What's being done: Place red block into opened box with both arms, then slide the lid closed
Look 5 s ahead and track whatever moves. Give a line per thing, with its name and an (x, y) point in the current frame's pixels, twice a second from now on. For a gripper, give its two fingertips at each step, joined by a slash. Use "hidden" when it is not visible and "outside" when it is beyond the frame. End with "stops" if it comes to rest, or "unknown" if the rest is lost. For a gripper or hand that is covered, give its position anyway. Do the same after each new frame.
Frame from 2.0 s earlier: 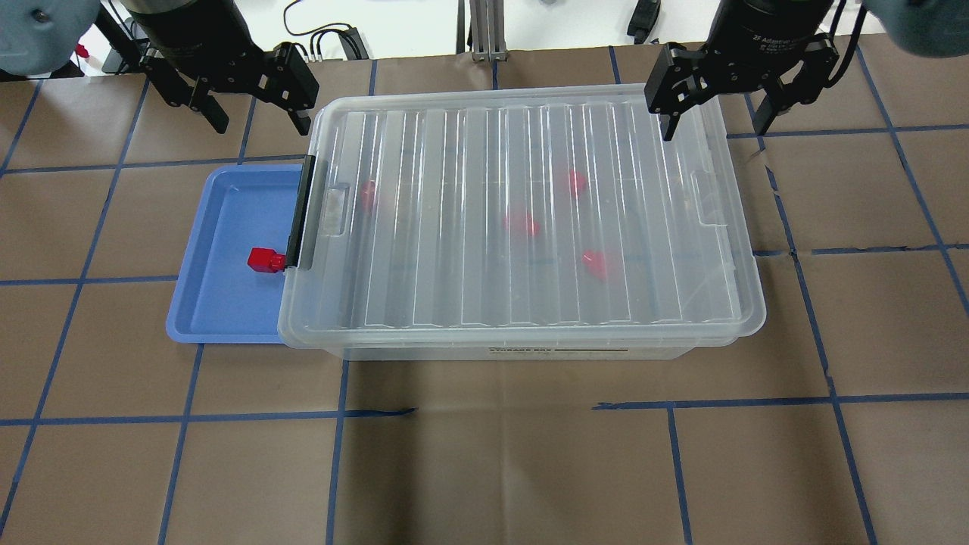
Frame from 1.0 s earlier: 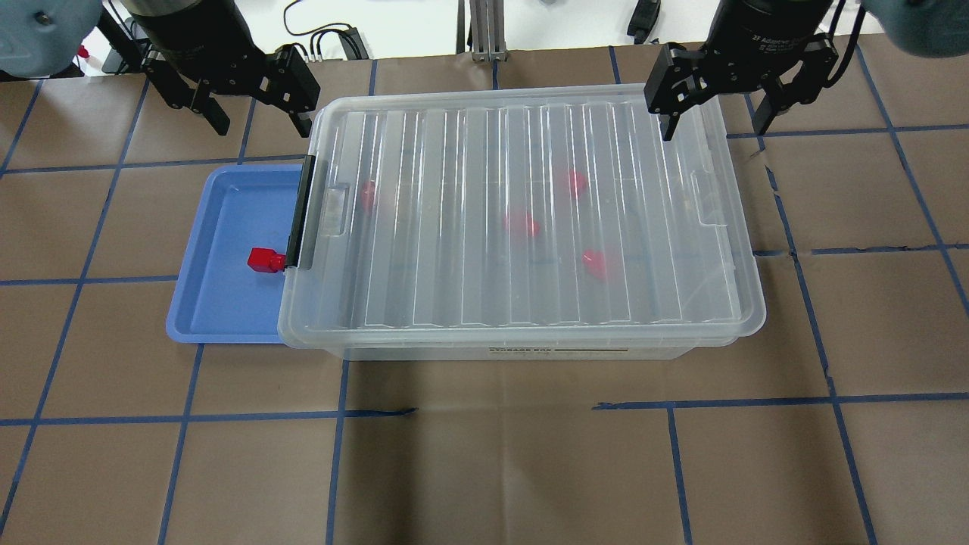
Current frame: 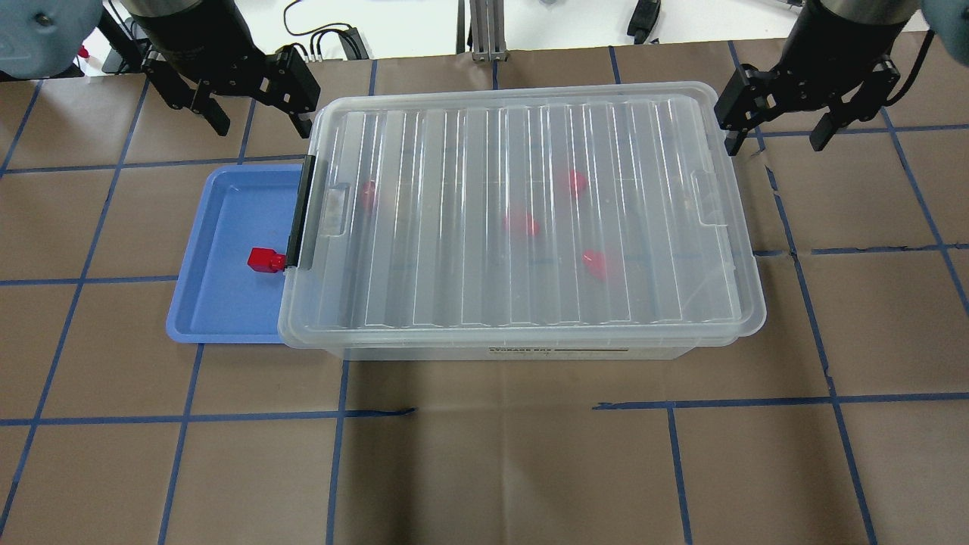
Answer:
clear plastic lid: (522, 216) (522, 216) (522, 216) (522, 216) (551, 215) (590, 214) (636, 214) (679, 215) (690, 215) stops
robot's left gripper: (230, 130)/(305, 132) (229, 131)/(305, 133) (229, 131)/(305, 133) (231, 131)/(305, 135) (226, 125)/(298, 135) (217, 131)/(274, 159) (211, 164)/(243, 205) (209, 186)/(218, 236) (246, 216)/(237, 263) (262, 231)/(252, 274) (265, 247)/(259, 270)
robot's right gripper: (730, 148)/(809, 144) (736, 184)/(809, 182) (729, 221)/(797, 219) (729, 229)/(794, 225) (758, 226)/(823, 219) (797, 225)/(863, 220) (848, 224)/(915, 219) (896, 229)/(964, 225) (919, 218)/outside (874, 176)/(957, 175) (766, 115)/(852, 115)

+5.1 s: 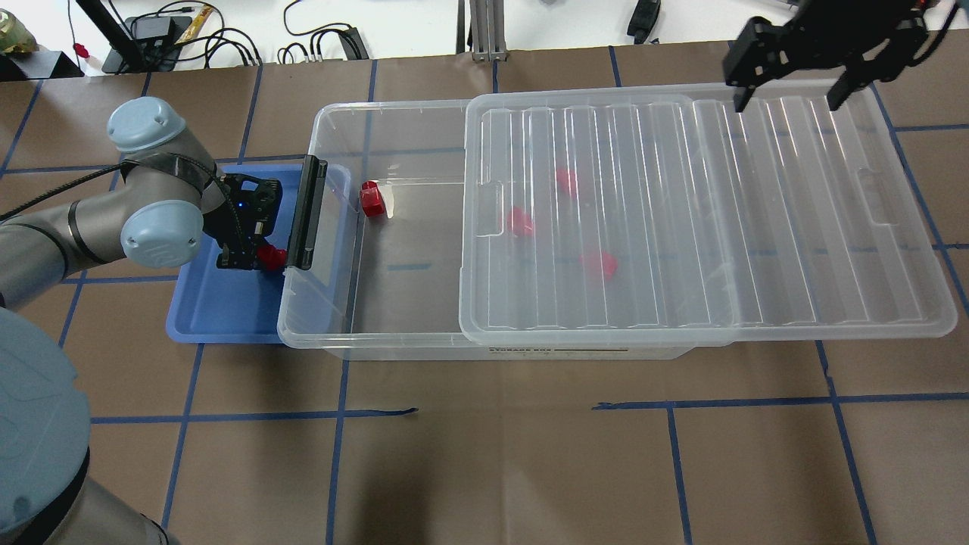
red block: (268, 257) (250, 234) (231, 197) (312, 182) (381, 211) (405, 245) (410, 260) (408, 264) stops
robot's left gripper: (263, 249)/(259, 267) (244, 228)/(240, 246) (225, 191)/(219, 211) (302, 177)/(298, 198) (370, 203)/(368, 222) (397, 245)/(395, 263) (400, 254)/(399, 272) (400, 255)/(399, 274) (396, 230)/(394, 273) (375, 197)/(378, 244) (330, 163)/(349, 211)
robot's right gripper: (741, 106)/(827, 106) (656, 105)/(741, 103) (651, 142)/(732, 138) (651, 145)/(732, 141) (651, 145)/(732, 141) (653, 146)/(734, 142) (654, 146)/(735, 142) (654, 146)/(735, 142) (654, 146)/(736, 142) (698, 135)/(778, 130) (846, 135)/(926, 133)

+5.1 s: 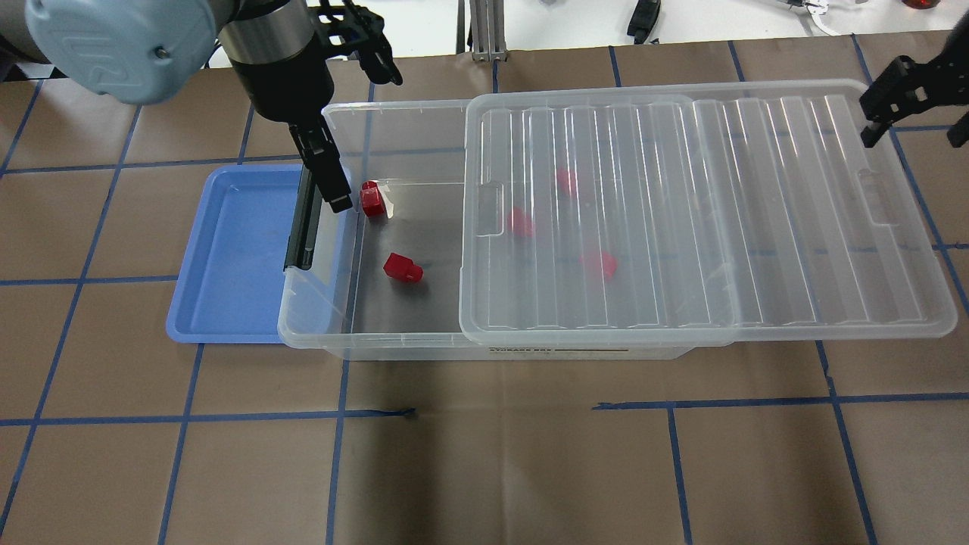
clear plastic lid: (690, 215) (690, 215) (690, 215) (690, 215) (685, 215) (664, 213) (639, 216) (607, 218) (585, 218) (564, 218) (545, 220)
robot's left gripper: (322, 159)/(344, 206) (270, 130)/(333, 157) (233, 122)/(310, 126) (225, 140)/(307, 133) (227, 144)/(308, 135) (228, 140)/(308, 131) (231, 139)/(311, 131) (235, 124)/(313, 116) stops
robot's right gripper: (868, 140)/(949, 140) (965, 178)/outside (962, 208)/outside (942, 222)/outside (919, 215)/outside (896, 207)/(967, 206) (870, 217)/(941, 218) (838, 221)/(908, 224) (816, 221)/(885, 224) (790, 222)/(857, 225) (765, 229)/(830, 236)

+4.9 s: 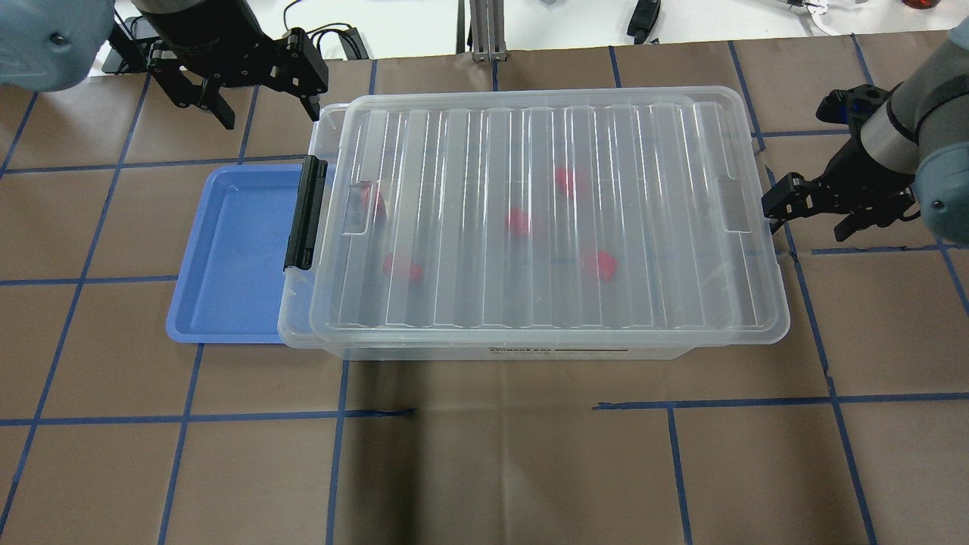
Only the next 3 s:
clear plastic lid: (548, 220) (527, 220) stops
robot's right gripper: (770, 229)/(835, 235) (750, 230)/(814, 236) (751, 221)/(816, 227) (756, 177)/(830, 179) (690, 146)/(772, 151) (643, 156)/(726, 160) (646, 157)/(729, 161)

